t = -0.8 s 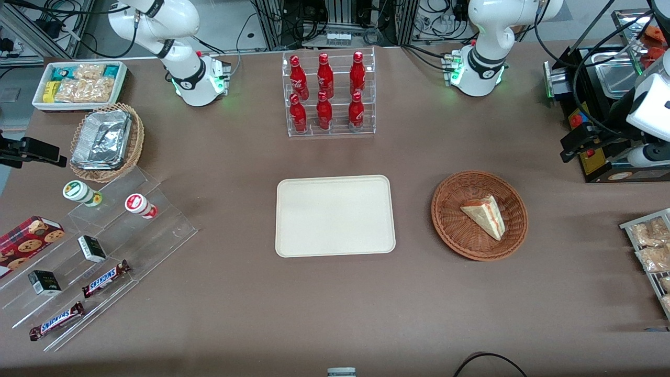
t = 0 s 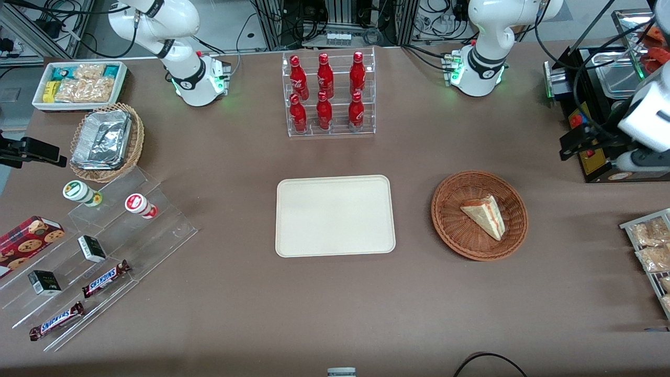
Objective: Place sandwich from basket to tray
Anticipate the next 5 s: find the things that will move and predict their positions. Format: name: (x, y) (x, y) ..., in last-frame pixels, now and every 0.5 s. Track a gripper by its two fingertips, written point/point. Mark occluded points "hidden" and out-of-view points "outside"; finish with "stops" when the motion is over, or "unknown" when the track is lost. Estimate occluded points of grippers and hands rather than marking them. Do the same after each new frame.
triangular sandwich: (485, 217) (485, 217) (485, 217) (485, 217) (478, 217) (449, 218) (420, 219) (358, 221) (335, 221) stops
gripper: (562, 157)/(607, 156) (518, 197)/(550, 186) (487, 204)/(510, 189) (479, 213)/(500, 197) (478, 211)/(489, 202) (493, 208)/(499, 205) (422, 197)/(428, 196) (351, 199)/(357, 199) (334, 202)/(338, 203) (324, 202)/(342, 203) (328, 202)/(360, 201)

